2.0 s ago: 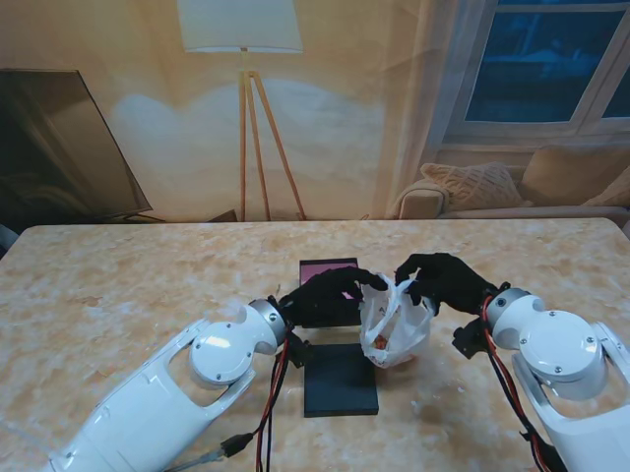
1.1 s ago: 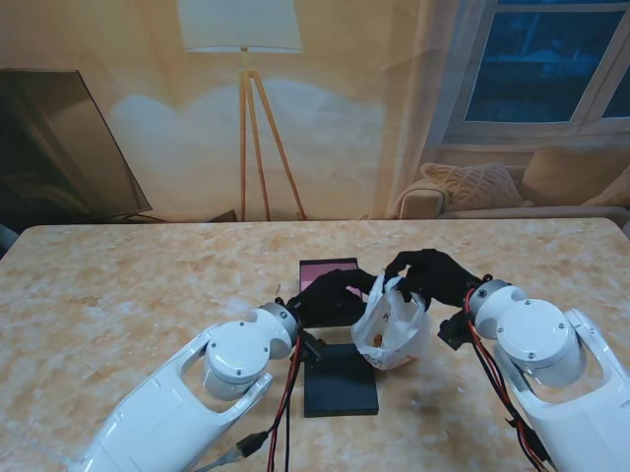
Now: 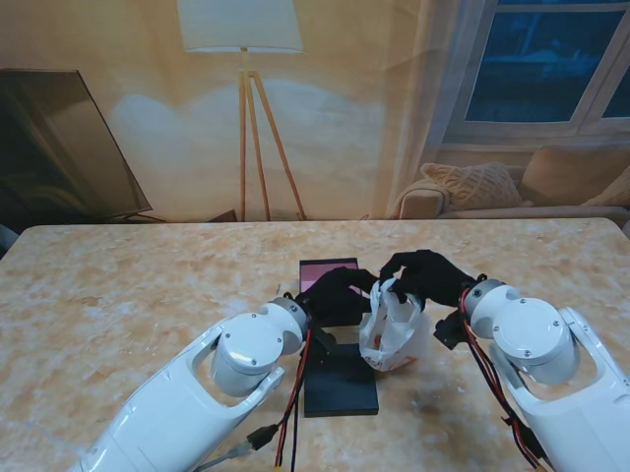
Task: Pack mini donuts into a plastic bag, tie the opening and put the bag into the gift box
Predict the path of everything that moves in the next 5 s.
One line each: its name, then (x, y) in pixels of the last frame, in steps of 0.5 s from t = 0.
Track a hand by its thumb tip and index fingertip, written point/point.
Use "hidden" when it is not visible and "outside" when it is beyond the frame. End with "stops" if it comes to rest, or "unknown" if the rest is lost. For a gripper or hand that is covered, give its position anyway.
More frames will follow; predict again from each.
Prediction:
left hand: (371, 308)/(377, 290) (375, 308)/(378, 288) (379, 308)/(379, 287) (379, 306)/(378, 286) (377, 304)/(376, 286) (375, 301)/(373, 286) (375, 299)/(372, 286) (377, 298)/(372, 286) stops
right hand: (390, 289)/(381, 280) (386, 289)/(377, 279) (383, 288)/(373, 277) (384, 283)/(376, 276) (388, 275)/(382, 275) (392, 267)/(388, 274) (393, 275)/(393, 277) (392, 293)/(399, 284) (391, 296)/(396, 304) (388, 289)/(393, 307) (385, 283)/(393, 295)

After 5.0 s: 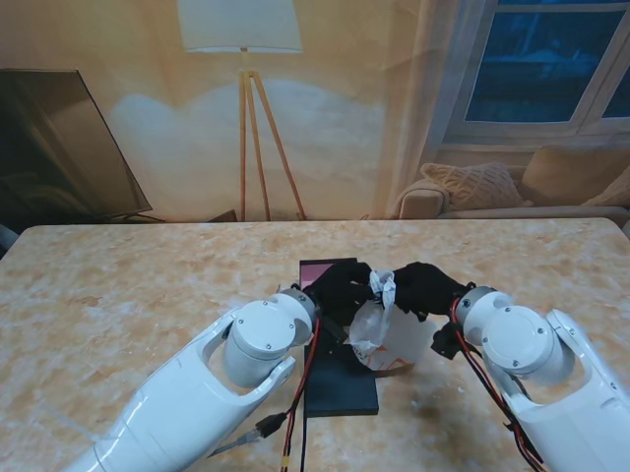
left hand: (378, 295)/(375, 280) (381, 299)/(377, 285) (383, 299)/(379, 286) (381, 301)/(376, 289) (379, 304)/(375, 290) (378, 305)/(376, 292) (378, 307)/(377, 292) (377, 309)/(379, 293) (376, 309)/(379, 291) (372, 313)/(375, 296) (375, 310)/(373, 298)
right hand: (385, 283)/(393, 295) (389, 275)/(394, 293) (397, 275)/(403, 291) (406, 277)/(411, 292) (412, 282)/(418, 295) (419, 285)/(424, 297) (422, 287)/(427, 299) (421, 288)/(426, 300) (426, 289)/(430, 300) (425, 290)/(428, 300) (419, 292)/(423, 303)

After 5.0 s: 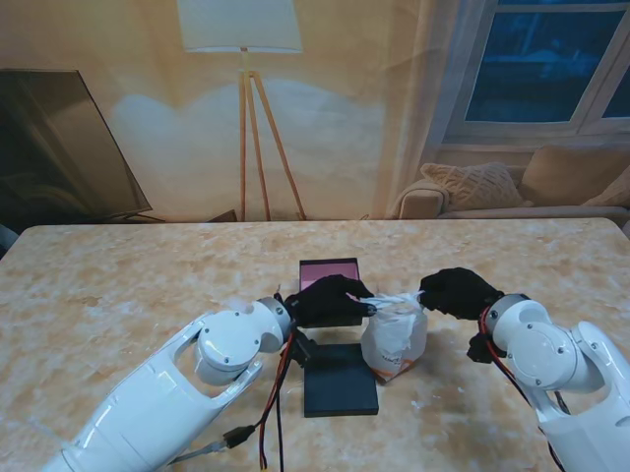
left hand: (375, 310)/(373, 298) (379, 316)/(379, 301) (377, 322)/(378, 304) (365, 321)/(367, 305) (367, 319)/(368, 308) (371, 322)/(370, 311) (374, 329)/(373, 312) (372, 326)/(371, 311) (372, 326)/(372, 311) (369, 326)/(369, 312) (362, 330)/(362, 316)

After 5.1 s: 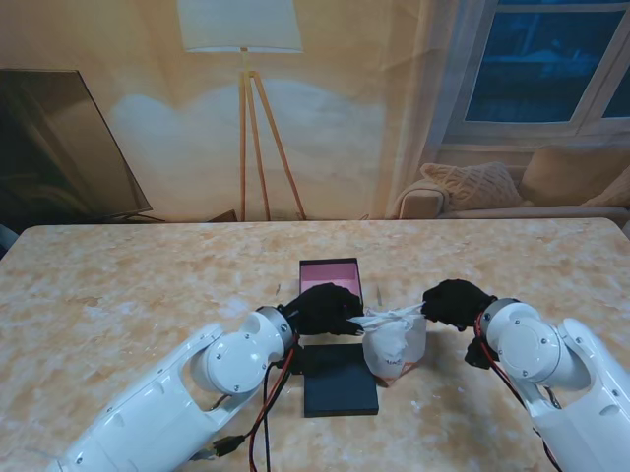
right hand: (422, 302)/(424, 312) (423, 306)/(425, 316) (424, 308)/(426, 317) (425, 310)/(427, 318) (427, 311)/(429, 320) (430, 313)/(432, 322) (432, 315)/(434, 324) (434, 318)/(437, 326) (437, 318)/(440, 326) stops

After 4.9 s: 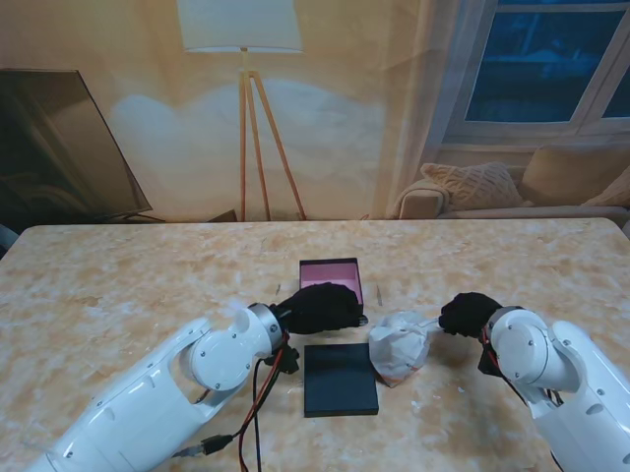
white plastic bag of donuts: (400, 347) (400, 347) (399, 347) (398, 347) (400, 347) (400, 348) (398, 349) (397, 352) (396, 345) (389, 327) (368, 289)
left hand: (365, 321)/(359, 315) (385, 334)/(376, 323) (395, 328)/(392, 308) (401, 334)/(403, 305) (409, 349)/(424, 313) (400, 356)/(430, 326) (395, 356)/(428, 337) (397, 350)/(418, 342) (402, 338)/(417, 335) (398, 311)/(413, 313) (378, 265)/(393, 270)
right hand: (439, 317)/(442, 325) (439, 316)/(442, 324) (435, 321)/(444, 327) (437, 305)/(446, 309) (450, 293)/(461, 291) (451, 294)/(460, 293) (451, 295)/(460, 295) (449, 296)/(459, 296) (448, 296)/(458, 297) (448, 296)/(458, 298) (444, 297)/(453, 305)

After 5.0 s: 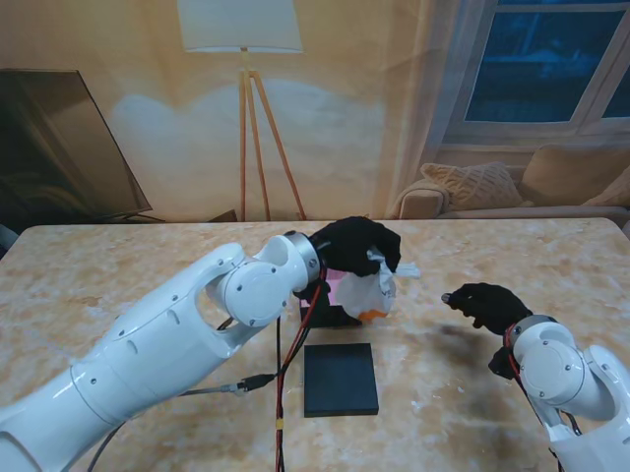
white plastic bag of donuts: (368, 289) (342, 261) (329, 266) (321, 274) (322, 281) (323, 288) (327, 294) (330, 299) stops
left hand: (378, 265)/(393, 270) (352, 239)/(366, 241) (338, 247)/(352, 248) (328, 255)/(341, 255) (329, 266)/(342, 268) (331, 277)/(344, 280) (336, 288)/(348, 293) (343, 299)/(355, 301) (347, 301)/(358, 296) (350, 290)/(355, 280) (349, 297)/(355, 287)
right hand: (444, 297)/(453, 305) (440, 297)/(449, 306) (438, 299)/(446, 308) (437, 300)/(446, 309) (437, 300)/(446, 309) (438, 300)/(446, 309) (438, 300)/(446, 309) (438, 301)/(446, 309) (437, 300)/(446, 309) (435, 301)/(443, 309) (432, 302)/(441, 309)

